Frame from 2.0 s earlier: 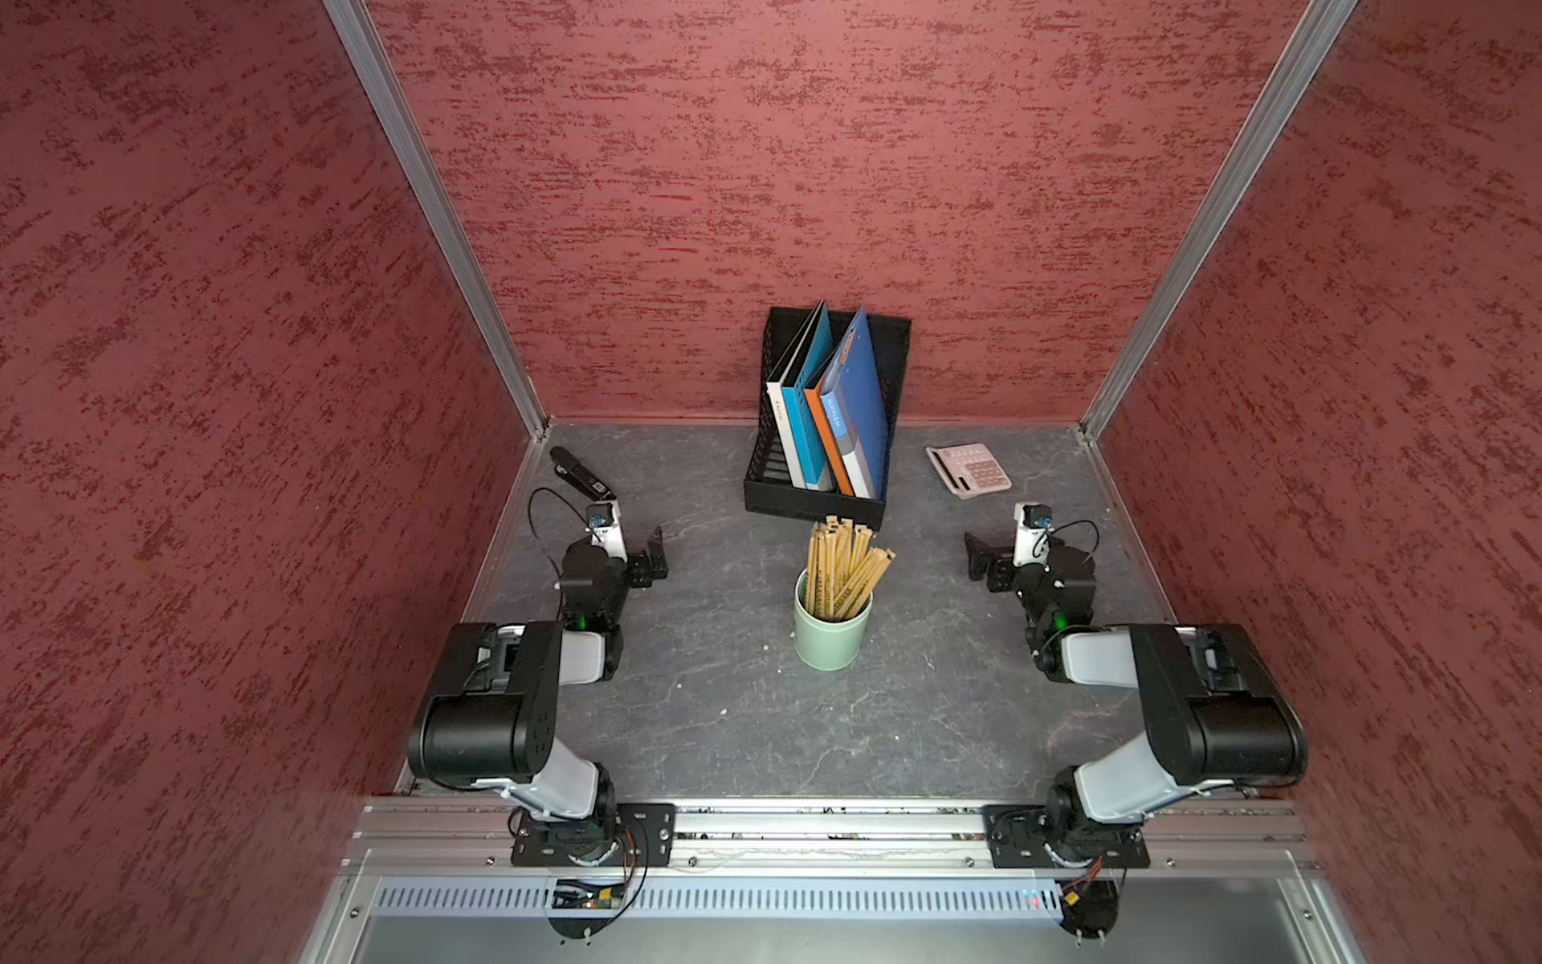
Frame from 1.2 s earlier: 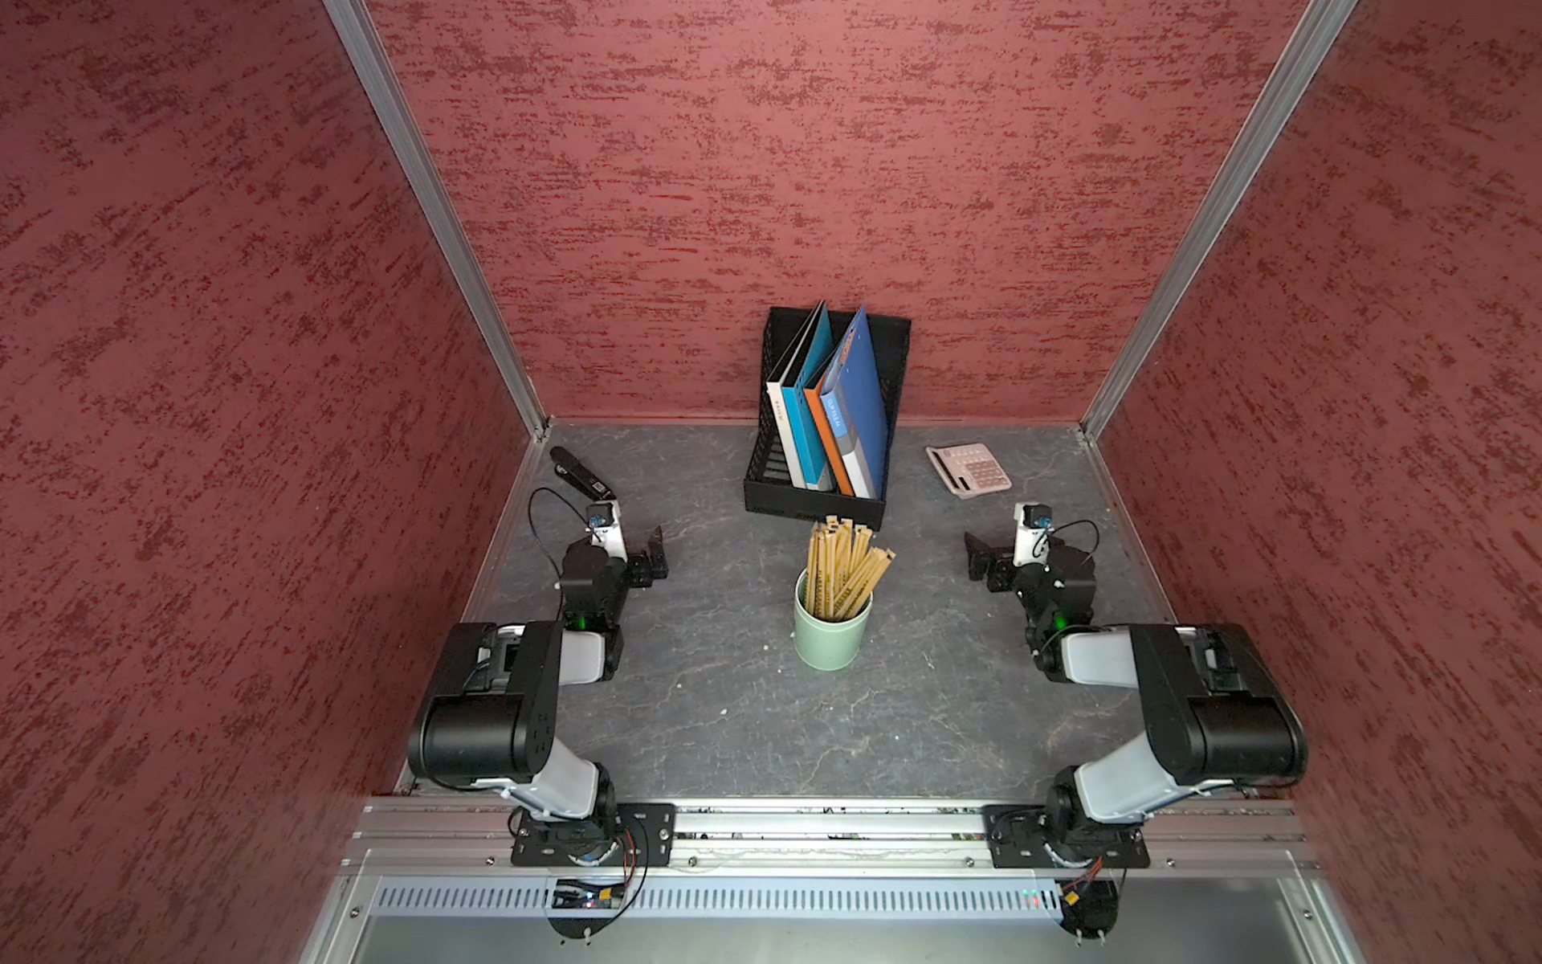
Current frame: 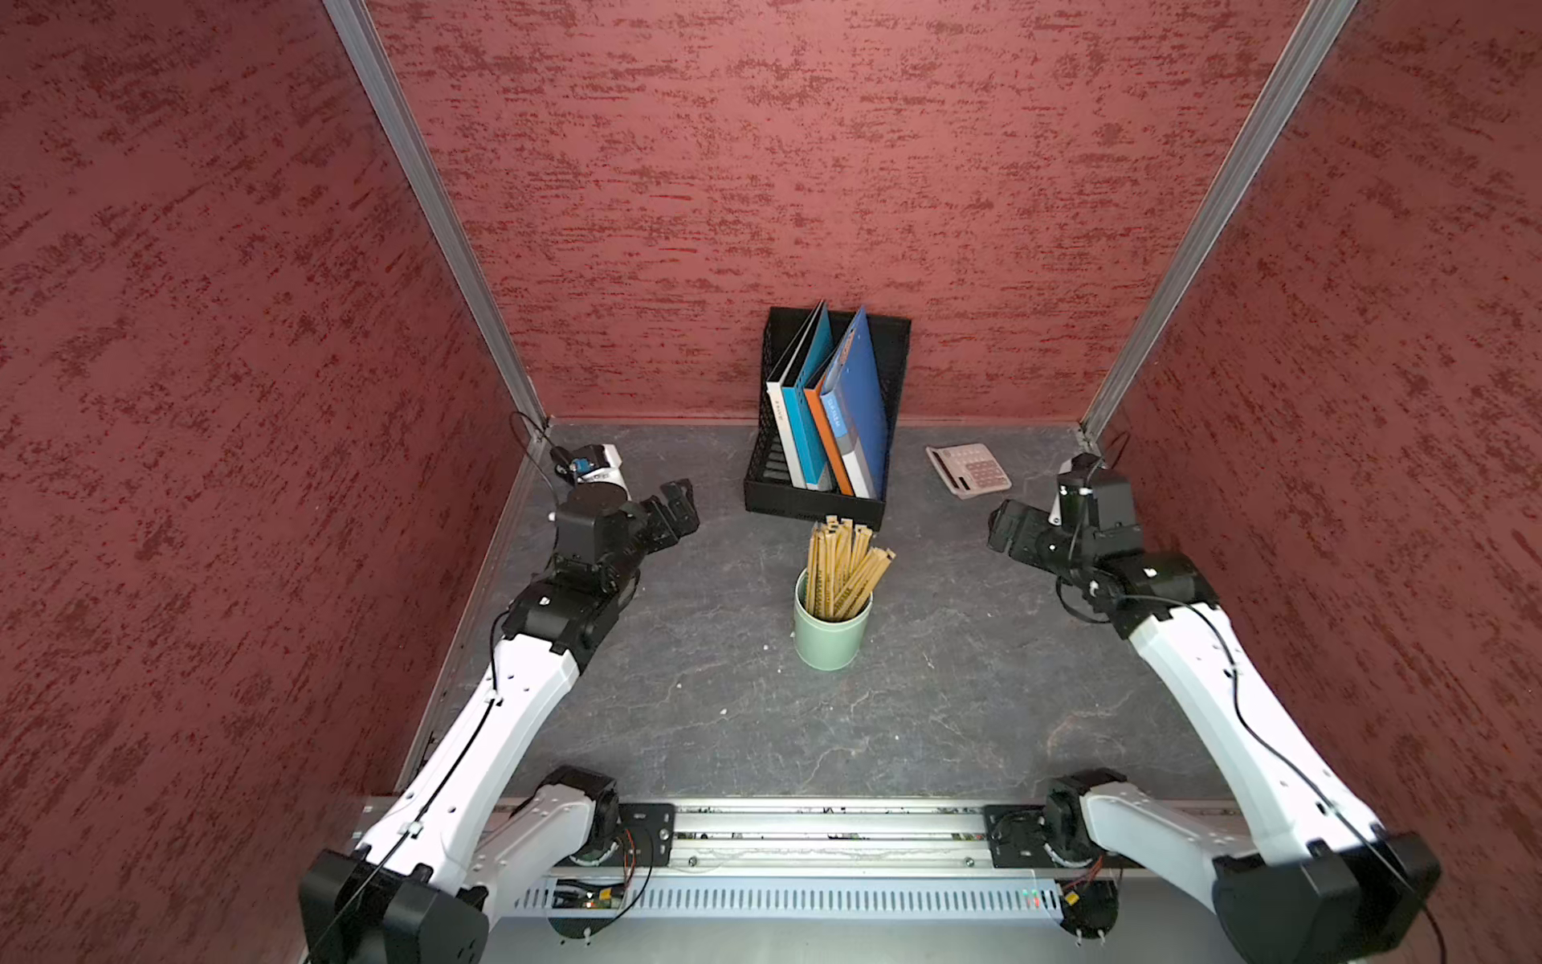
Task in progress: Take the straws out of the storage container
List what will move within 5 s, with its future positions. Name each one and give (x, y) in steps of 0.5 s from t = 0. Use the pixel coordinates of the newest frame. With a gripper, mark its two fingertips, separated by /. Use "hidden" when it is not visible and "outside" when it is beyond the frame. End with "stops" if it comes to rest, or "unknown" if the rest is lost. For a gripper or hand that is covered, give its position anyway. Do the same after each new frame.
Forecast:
tan paper-wrapped straw: (858, 598) (858, 598) (858, 598) (858, 598) (858, 598) (858, 598) (857, 597) (854, 591) (881, 577) (934, 560) (944, 625)
left gripper: (670, 484)/(689, 480) (718, 518)/(735, 516) (724, 520)/(741, 519) (731, 522)/(748, 522) stops
right gripper: (990, 518)/(1005, 501) (957, 617)/(983, 607) (921, 605)/(946, 593) (886, 594)/(909, 580) (870, 583)/(891, 569) (870, 581)/(890, 567) (867, 576)/(882, 566) (867, 568)/(873, 562) (896, 546)/(902, 541) (950, 517)/(957, 512) (946, 569)/(953, 567)

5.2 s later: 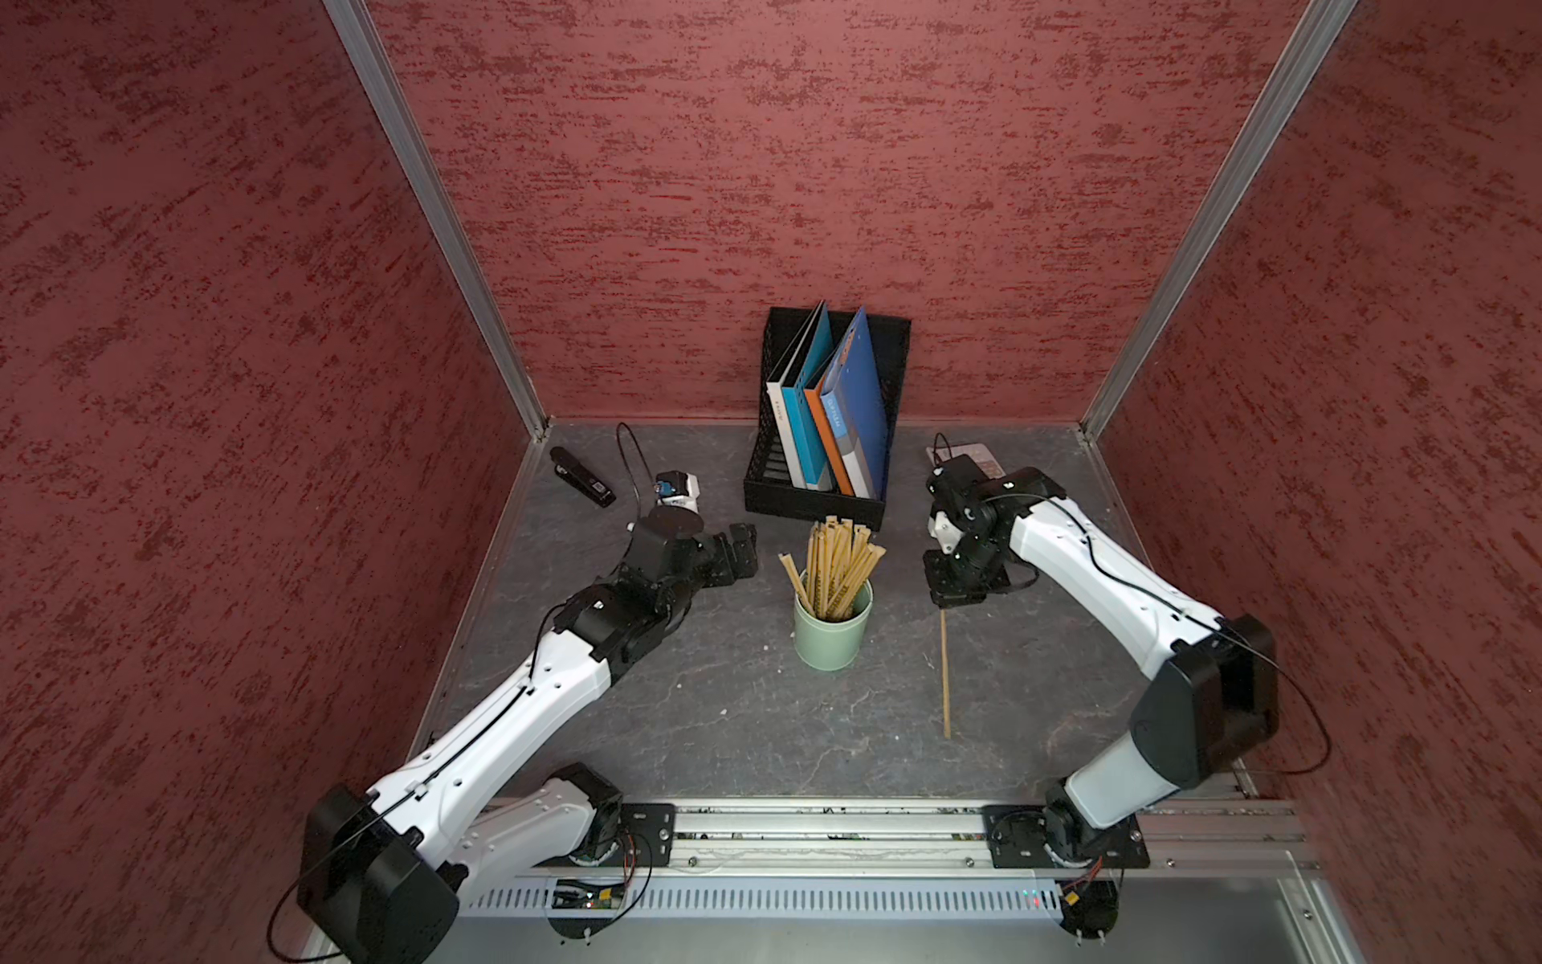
right gripper: (937, 602)/(944, 602) (918, 595)/(925, 595) (916, 587)/(931, 586) (917, 563)/(935, 548) (889, 567)/(907, 545) (858, 583)/(876, 562) (859, 578)/(871, 560) (860, 564)/(867, 553) (859, 558)/(867, 545) stops

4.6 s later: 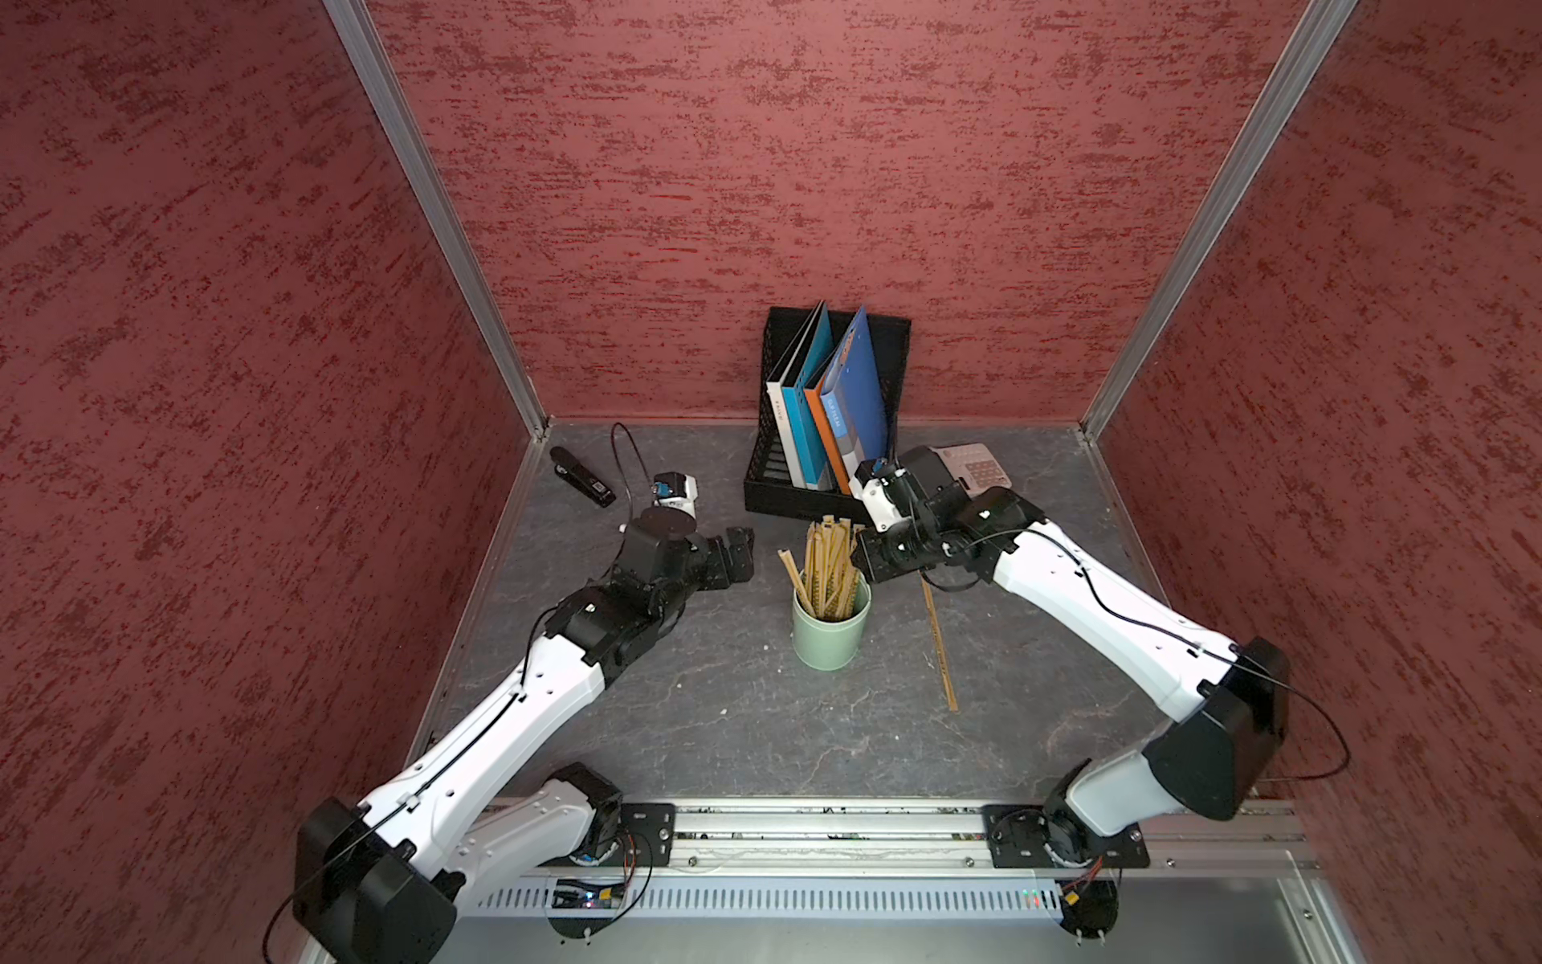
tan paper-wrapped straw: (843, 586) (841, 586) (841, 586) (845, 580) (848, 580) (848, 577) (860, 562) (859, 561) (900, 531) (932, 542) (969, 612)
left gripper: (732, 530)/(752, 530) (735, 530)/(754, 532) (735, 530)/(754, 533) (735, 530)/(754, 533) (737, 530)/(756, 533) (747, 536)/(768, 538) (753, 539)/(777, 542) stops
right gripper: (853, 559)/(863, 537) (849, 561)/(861, 539) (852, 565)/(858, 551) (861, 555)/(865, 545) (866, 554)/(873, 535) (865, 549)/(871, 536) (875, 537)/(879, 530) (871, 539)/(876, 532) (914, 511)/(919, 504) (937, 516)/(944, 513) (964, 559)/(971, 559)

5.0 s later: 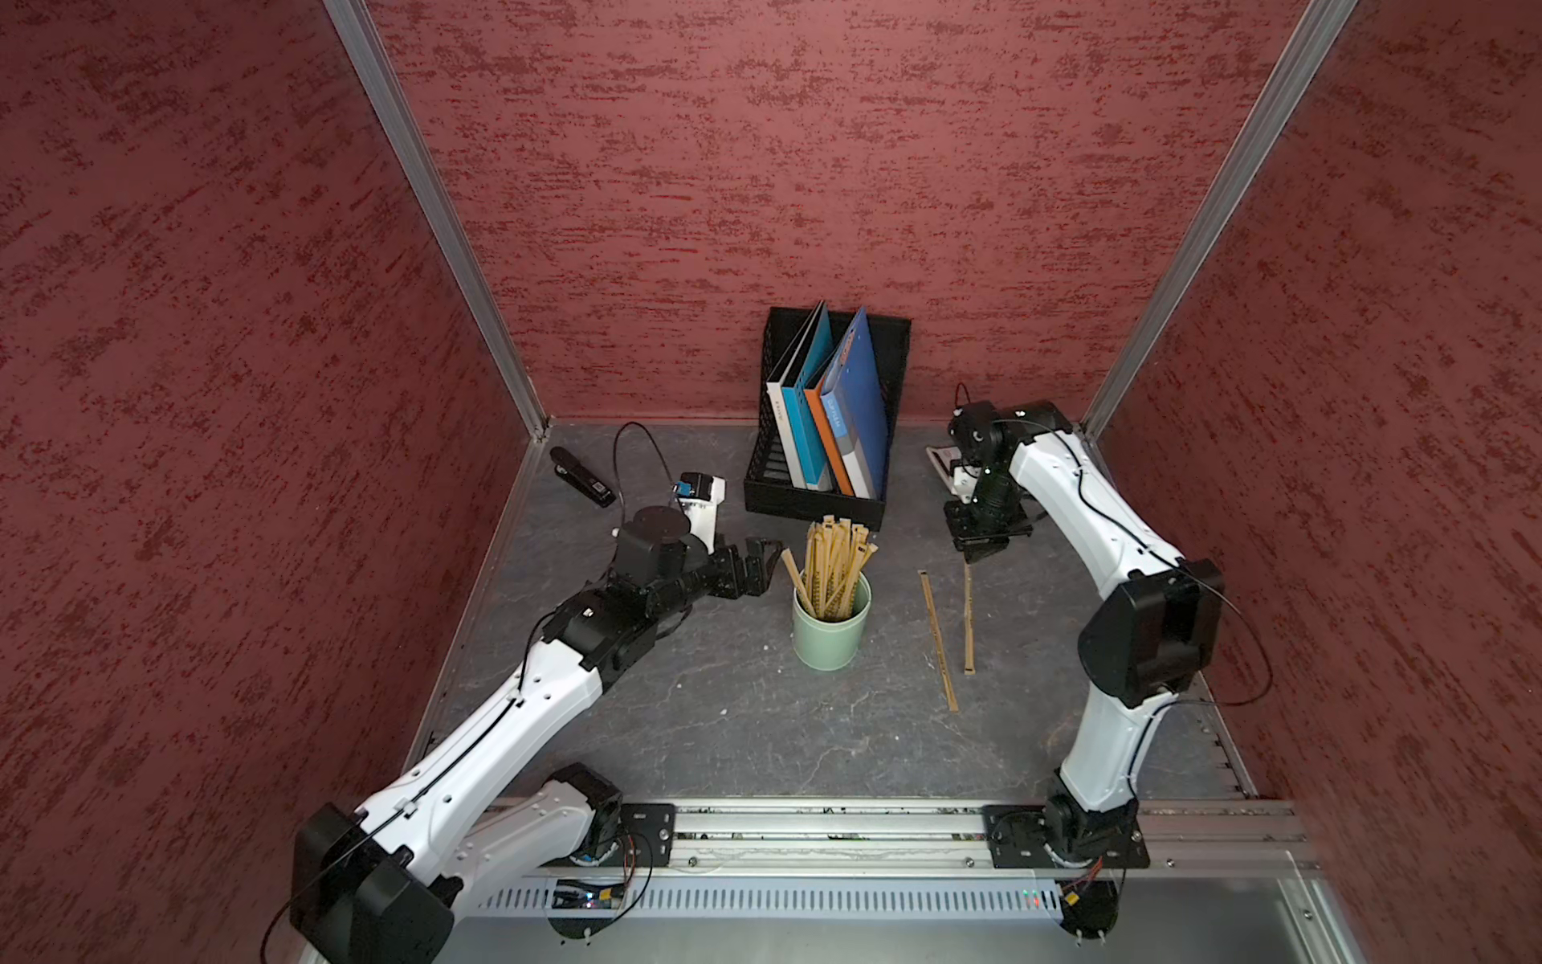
tan paper-wrapped straw: (969, 612) (970, 633) (971, 653) stops
right gripper: (964, 559)/(971, 559) (960, 583)/(967, 583) (957, 607)/(964, 607) (949, 584)/(964, 575) (896, 571)/(908, 552) (857, 565)/(868, 547) (851, 560)/(860, 546) (846, 554)/(853, 545) (855, 553)/(865, 540) (865, 553)/(877, 536) (867, 559)/(883, 540)

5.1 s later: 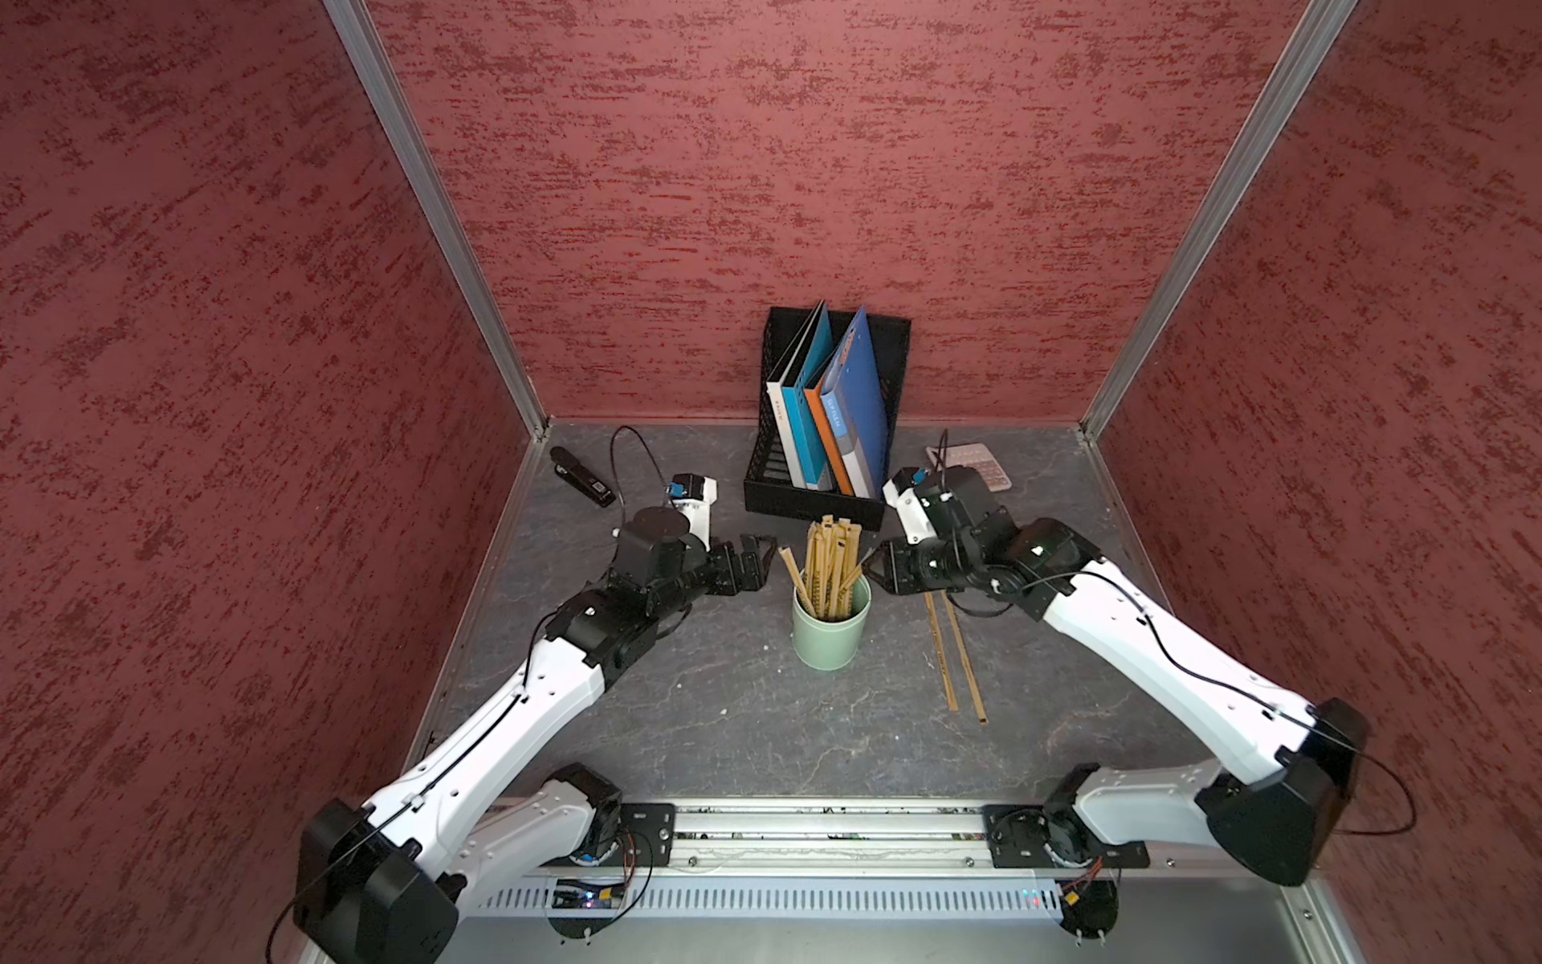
tan paper-wrapped straw: (843, 590) (839, 592) (838, 593) (838, 593) (841, 583) (863, 545) (920, 530) (930, 591) (922, 630) (919, 654) (912, 656)
right gripper: (863, 566)/(879, 547) (851, 574)/(865, 555) (846, 574)/(858, 557) (846, 572)/(853, 562) (852, 560)/(857, 553) (885, 527)/(890, 520) (942, 504)/(947, 497) (928, 562)/(935, 559) (917, 586)/(924, 585) (910, 599)/(917, 599) (904, 598)/(919, 595)

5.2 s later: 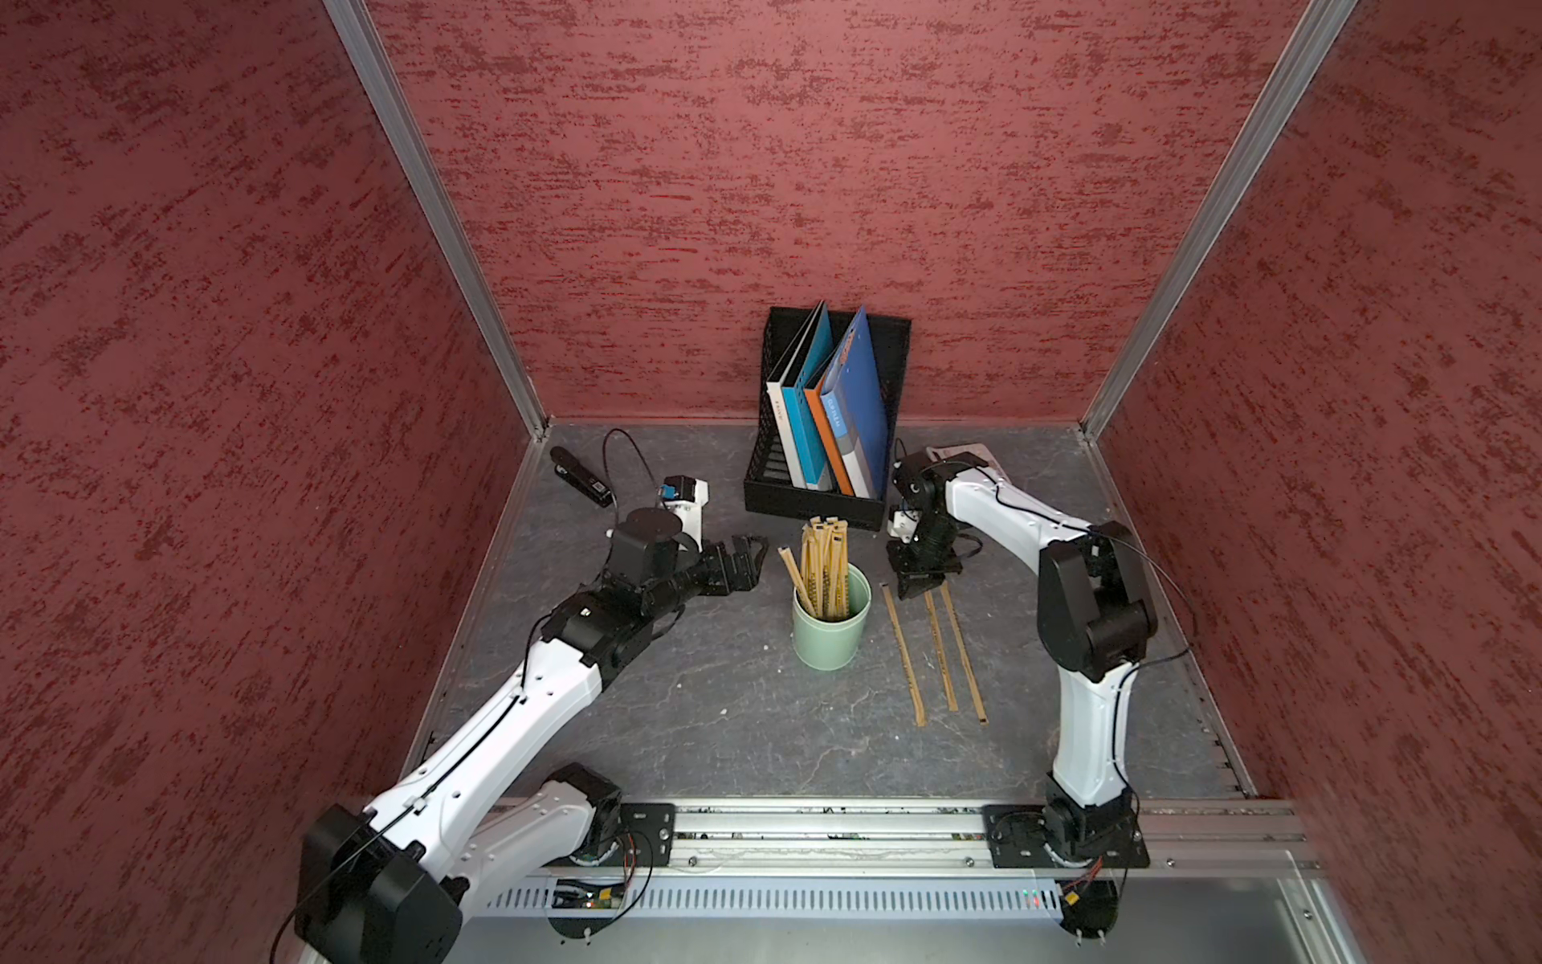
right gripper: (899, 598)/(923, 593) (903, 557)/(918, 537) (855, 554)/(870, 535) (844, 559)/(856, 542) (833, 564)/(843, 549) (822, 569)/(829, 557) (837, 551)/(844, 540) (853, 533)/(860, 523) (848, 551)/(860, 534) (839, 565)/(852, 544) (829, 571)/(841, 549)

